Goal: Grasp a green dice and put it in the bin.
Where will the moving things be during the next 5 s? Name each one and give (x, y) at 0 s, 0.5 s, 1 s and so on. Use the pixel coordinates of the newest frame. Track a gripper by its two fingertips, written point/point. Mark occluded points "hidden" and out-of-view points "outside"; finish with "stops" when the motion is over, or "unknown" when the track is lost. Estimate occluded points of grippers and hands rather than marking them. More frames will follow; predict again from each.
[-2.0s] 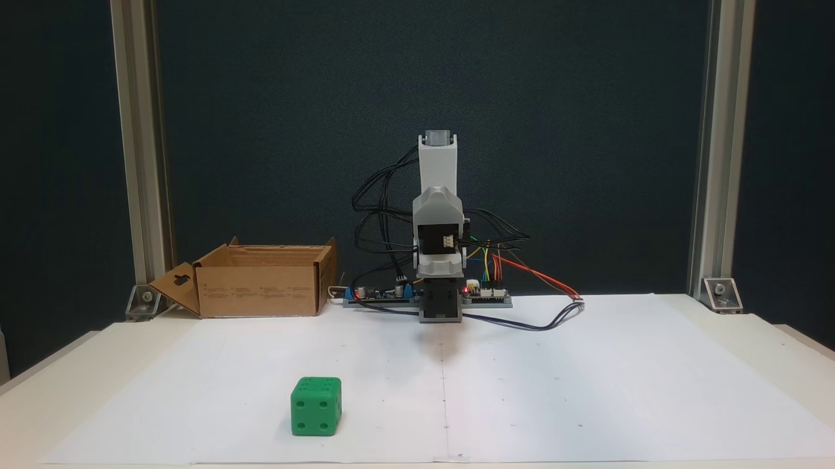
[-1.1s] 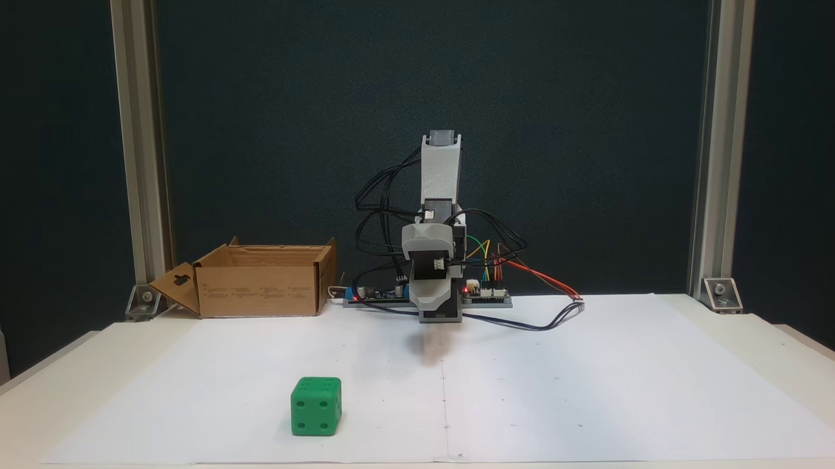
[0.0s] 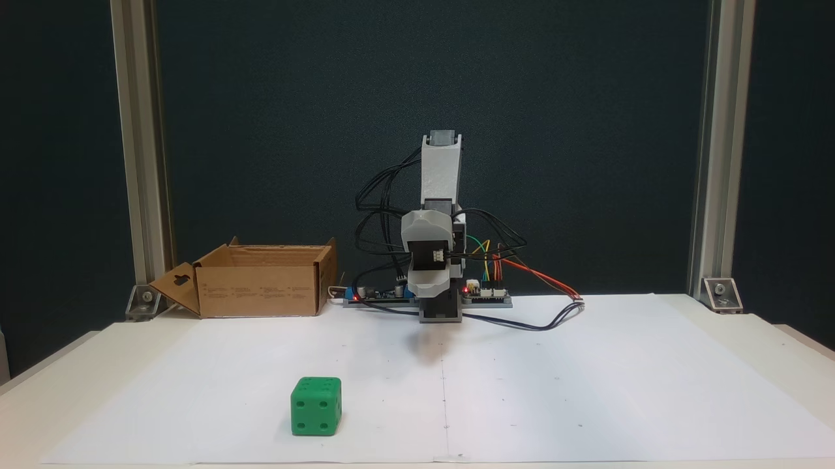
gripper: (426, 234)/(431, 286) (425, 234)/(429, 286) (403, 186)/(411, 242) (387, 267)/(406, 281) (361, 306)/(388, 294) (320, 289)/(356, 288) (323, 316)/(343, 301) (295, 323)/(319, 311) (306, 351)/(325, 331) (312, 355)/(329, 334) (308, 370)/(330, 347)

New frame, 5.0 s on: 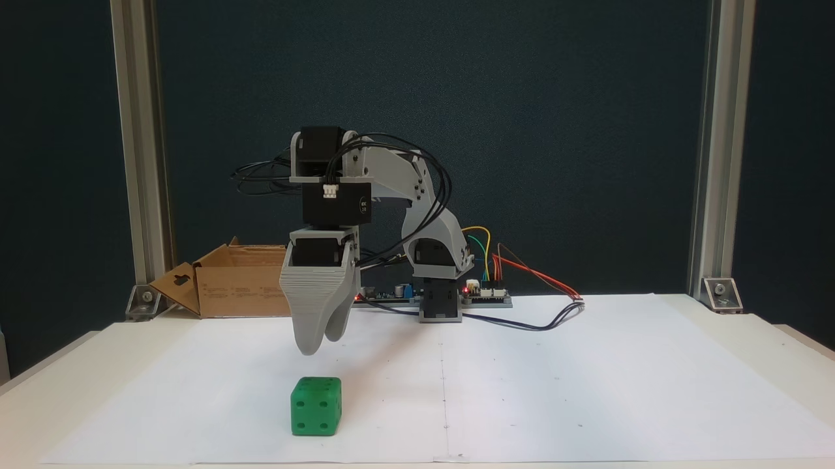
green dice: (316, 405) (316, 405) (316, 405) (316, 405) (316, 405) (316, 405) (316, 405) (316, 405) (316, 405) (314, 406) (320, 371)
gripper: (308, 370)/(330, 347) (306, 388)/(329, 362) (301, 397)/(325, 371) (292, 411)/(319, 382) (292, 413)/(318, 385) (298, 428)/(323, 396) (297, 441)/(322, 408) (297, 448)/(320, 416) (300, 447)/(319, 420) (298, 448)/(316, 424) (300, 441)/(314, 424)

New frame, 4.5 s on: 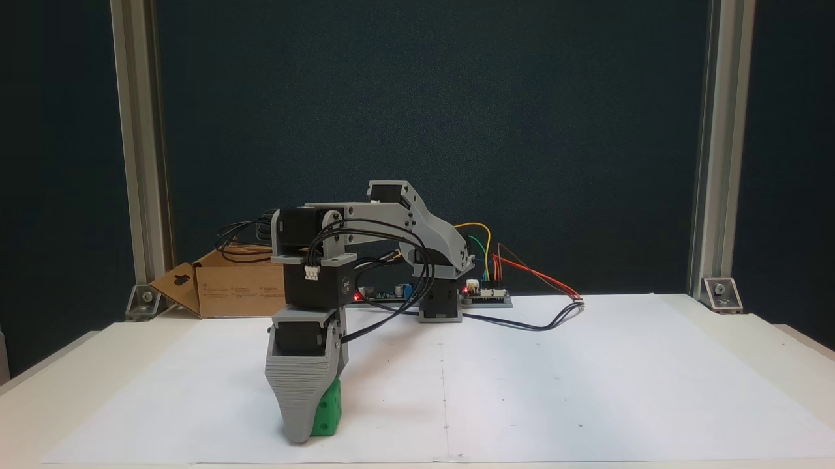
green dice: (314, 406) (320, 371) (325, 336) (336, 289) (316, 251) (288, 239) (264, 257) hidden hidden hidden hidden
gripper: (298, 448)/(316, 424) (300, 441)/(314, 424) (303, 421)/(319, 404) (328, 290)/(343, 284) (291, 269)/(311, 271) (267, 236)/(288, 242) (250, 260)/(269, 266) (232, 253)/(265, 264) (197, 193)/(234, 220) (262, 177)/(298, 217) (458, 184)/(457, 229)

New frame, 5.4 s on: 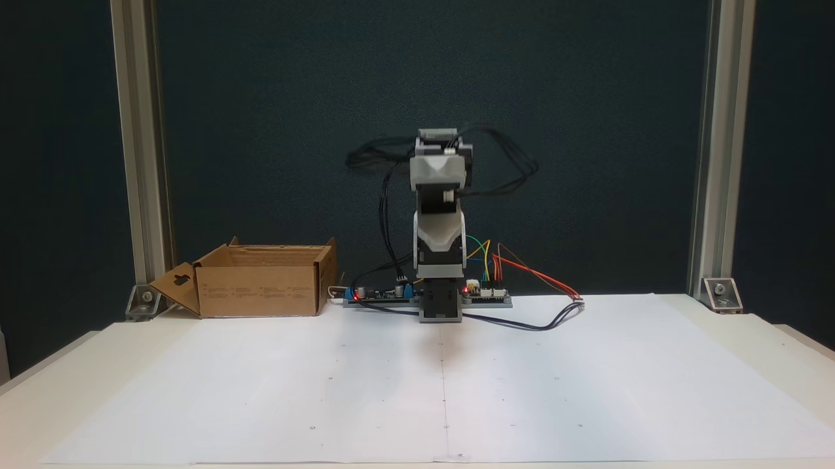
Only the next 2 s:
gripper: (446, 179)/(448, 234) (444, 232)/(446, 284) (435, 196)/(437, 253) stops

